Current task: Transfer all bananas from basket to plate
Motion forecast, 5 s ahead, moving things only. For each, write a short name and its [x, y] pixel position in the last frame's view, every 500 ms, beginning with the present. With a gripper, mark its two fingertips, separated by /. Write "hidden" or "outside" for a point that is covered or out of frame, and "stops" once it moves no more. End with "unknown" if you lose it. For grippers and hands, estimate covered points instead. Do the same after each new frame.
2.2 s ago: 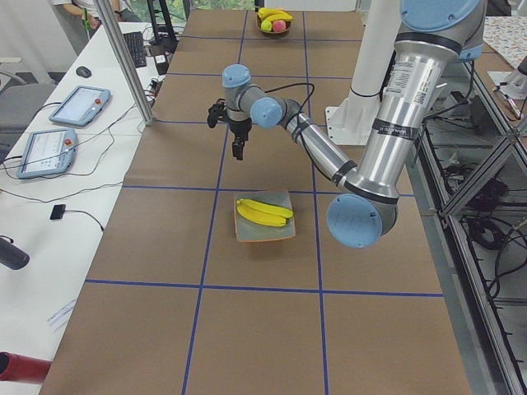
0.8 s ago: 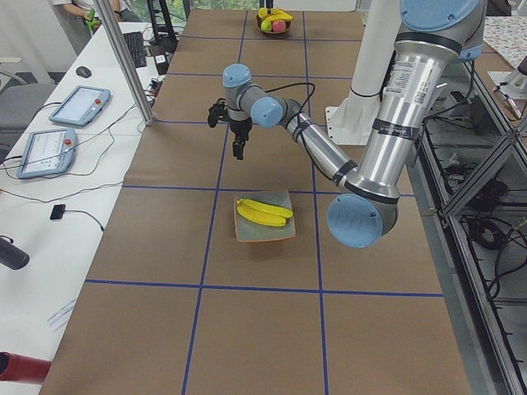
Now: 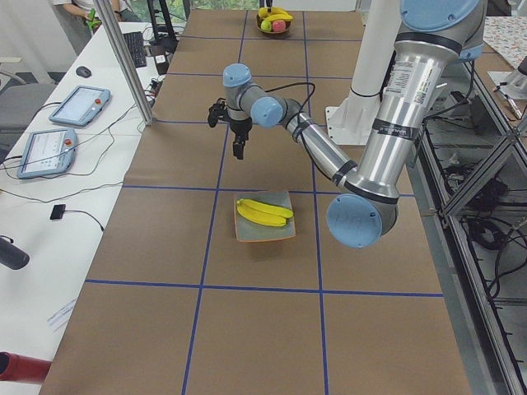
yellow banana: [275, 11] [268, 3] [257, 7] [245, 16] [240, 34] [240, 51] [246, 62] [251, 73] [256, 78] [259, 79] [260, 79]
robot's left gripper: [240, 159]/[246, 141] [241, 159]/[246, 141] [239, 156]/[244, 138] [234, 151]/[240, 132] [240, 129]/[246, 111] [247, 115]/[252, 96] [256, 97]/[262, 78] [263, 90]/[269, 70] [263, 88]/[270, 69] [265, 87]/[272, 68] [268, 87]/[275, 69]
robot's right gripper: [270, 10]/[271, 7] outside outside [241, 11]/[241, 9] [230, 31]/[232, 29] [236, 52]/[237, 50] [242, 64]/[243, 63] [245, 73]/[247, 72] [250, 74]/[251, 74] [253, 74]/[255, 74] [254, 73]/[256, 73]

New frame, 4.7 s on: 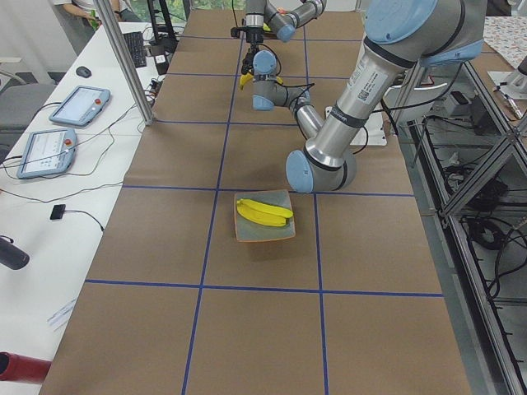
yellow banana: [260, 79] [260, 79] [260, 79] [260, 82] [259, 84] [245, 114] [241, 143] [241, 170] [240, 197] [248, 209] [257, 218]
robot's left gripper: [266, 87]/[273, 68] [269, 86]/[275, 69] [271, 85]/[277, 70] [274, 80]/[276, 73] [272, 86]/[274, 79] [255, 117]/[257, 109] [256, 156]/[258, 148] [250, 189]/[255, 183] [253, 212]/[259, 209] [268, 222]/[273, 219] [274, 227]/[280, 225]
robot's right gripper: [254, 73]/[255, 73] [254, 73]/[255, 73] [254, 73]/[255, 73] [254, 72]/[256, 73] [251, 64]/[254, 66] [248, 61]/[252, 62] [245, 62]/[250, 62] stops

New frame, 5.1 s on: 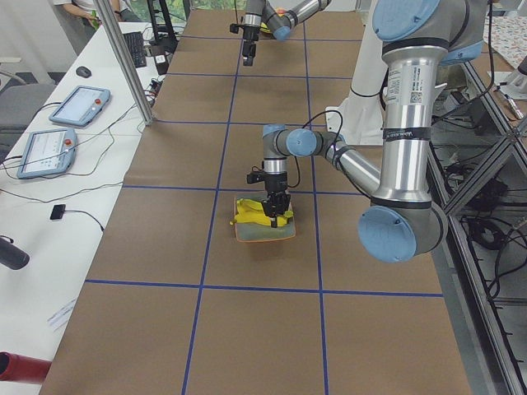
robot's left gripper: [275, 228]/[280, 225] [277, 233]/[283, 230] [276, 234]/[283, 231] [272, 224]/[287, 217] [267, 189]/[280, 180] [262, 162]/[274, 150] [261, 157]/[272, 145] stops
robot's right gripper: [245, 65]/[250, 65] [245, 65]/[250, 65] [245, 65]/[250, 65] [245, 65]/[250, 65] [243, 61]/[247, 61] [234, 43]/[240, 42] [238, 22]/[242, 18] [256, 8]/[257, 2] [273, 10]/[273, 3] [281, 11]/[279, 5] [287, 14]/[284, 8]

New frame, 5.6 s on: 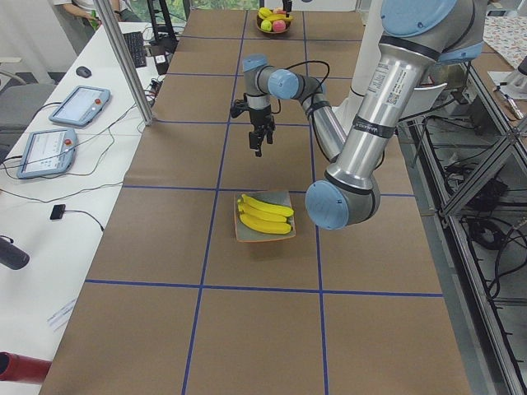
yellow banana: [278, 17] [278, 17] [278, 17] [278, 17] [276, 17] [269, 14] [259, 10] [249, 9] [239, 28] [238, 51] [244, 59]
robot's left gripper: [259, 156]/[270, 144] [260, 155]/[270, 143] [260, 156]/[270, 144] [259, 156]/[270, 144] [259, 155]/[270, 143] [259, 155]/[269, 143] [259, 154]/[269, 142] [254, 150]/[263, 137] [246, 143]/[252, 128] [240, 130]/[245, 113] [242, 117]/[244, 98]
robot's right gripper: [288, 15]/[285, 9] [288, 16]/[285, 10] [288, 17]/[285, 11] [287, 19]/[284, 14] [285, 19]/[283, 16] [281, 13]/[279, 10] [274, 6]/[272, 3] [259, 12]/[258, 10] [246, 30]/[246, 29] [245, 54]/[246, 53] [254, 70]/[254, 70]

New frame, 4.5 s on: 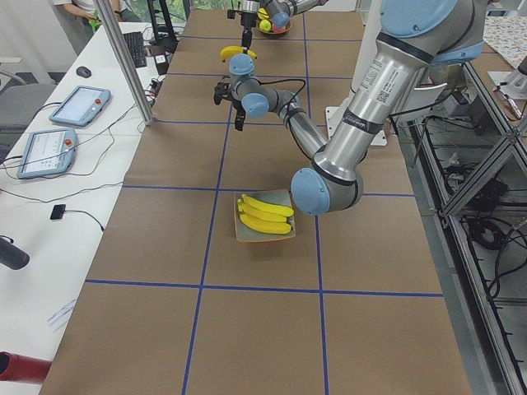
yellow banana: [238, 52] [245, 60] [251, 67] [258, 75] [264, 77] [266, 78] [266, 79] [267, 80] [267, 80] [265, 89] [263, 97]
robot's left gripper: [240, 130]/[245, 112] [243, 117]/[244, 98] [246, 105]/[245, 84] [249, 97]/[246, 75] [253, 89]/[249, 68] [255, 87]/[251, 65] [259, 87]/[255, 65] [260, 85]/[257, 64] [262, 82]/[260, 68] [263, 80]/[261, 71] [260, 93]/[258, 83]
robot's right gripper: [245, 55]/[246, 54] [254, 70]/[255, 71] [261, 75]/[261, 76] [266, 74]/[265, 77] [273, 77]/[272, 80] [276, 77]/[274, 82] [276, 78]/[275, 82] [277, 78]/[275, 82] [277, 77]/[275, 82] [276, 73]/[274, 80] [276, 65]/[272, 75]

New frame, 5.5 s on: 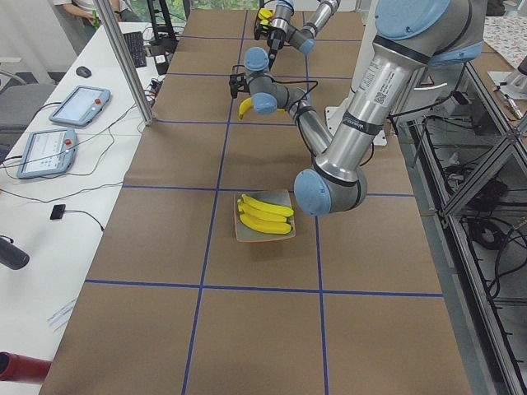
yellow banana: [262, 105] [268, 123] [275, 141] [279, 157] [277, 170] [274, 183] [273, 191] [274, 194] [275, 197] stops
robot's left gripper: [258, 109]/[258, 100] [272, 131]/[273, 124] [280, 147]/[281, 143] [275, 164]/[278, 162] [271, 179]/[273, 177] [269, 190]/[272, 189] [270, 197]/[272, 197] [270, 198]/[273, 198] [269, 196]/[274, 196] [264, 188]/[271, 187] [260, 173]/[267, 172]
robot's right gripper: [269, 64]/[266, 72] [263, 64]/[262, 71] [252, 58]/[252, 61] [244, 46]/[244, 46] [242, 44]/[242, 42] stops

